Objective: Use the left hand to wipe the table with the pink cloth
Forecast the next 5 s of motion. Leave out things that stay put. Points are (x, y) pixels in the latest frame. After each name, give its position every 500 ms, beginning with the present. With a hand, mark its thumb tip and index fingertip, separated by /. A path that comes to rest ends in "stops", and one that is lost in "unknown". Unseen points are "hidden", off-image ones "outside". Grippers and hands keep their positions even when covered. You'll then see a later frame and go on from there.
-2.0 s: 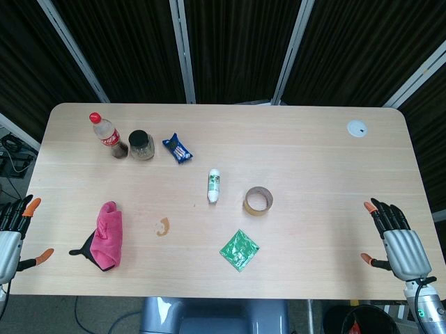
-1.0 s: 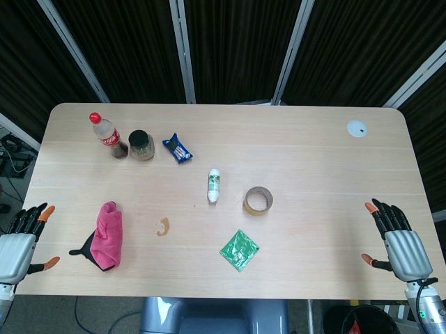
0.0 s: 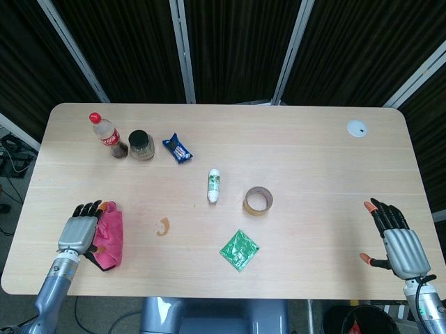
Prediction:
pink cloth: (105, 238) (107, 239) (116, 238) (149, 220) (169, 226) (158, 224) (123, 214) (116, 212) (151, 219) (184, 232) (187, 233)
left hand: (105, 248)/(107, 203) (111, 242)/(109, 217) (118, 235)/(114, 223) (146, 220)/(141, 207) (166, 227)/(161, 216) (150, 226)/(145, 216) (107, 213)/(101, 204) (101, 213)/(95, 204) (141, 224)/(136, 214) (177, 240)/(172, 229) (177, 239)/(173, 228)

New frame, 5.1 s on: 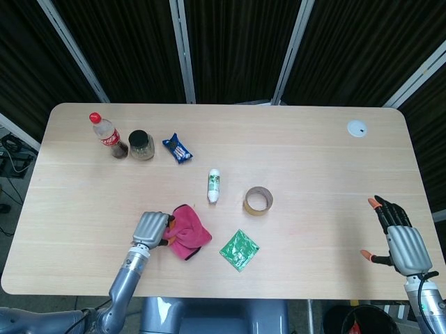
pink cloth: (187, 232) (150, 220) (118, 211) (133, 213) (164, 218) (170, 213) (143, 204) (112, 187) (102, 186) (108, 194) (111, 196)
left hand: (175, 238)/(171, 227) (132, 223)/(128, 213) (101, 214)/(94, 205) (118, 217)/(112, 207) (154, 224)/(149, 214) (157, 218)/(152, 208) (127, 206)/(120, 197) (101, 188)/(93, 180) (92, 188)/(84, 181) (100, 198)/(95, 181) (92, 214)/(85, 175)

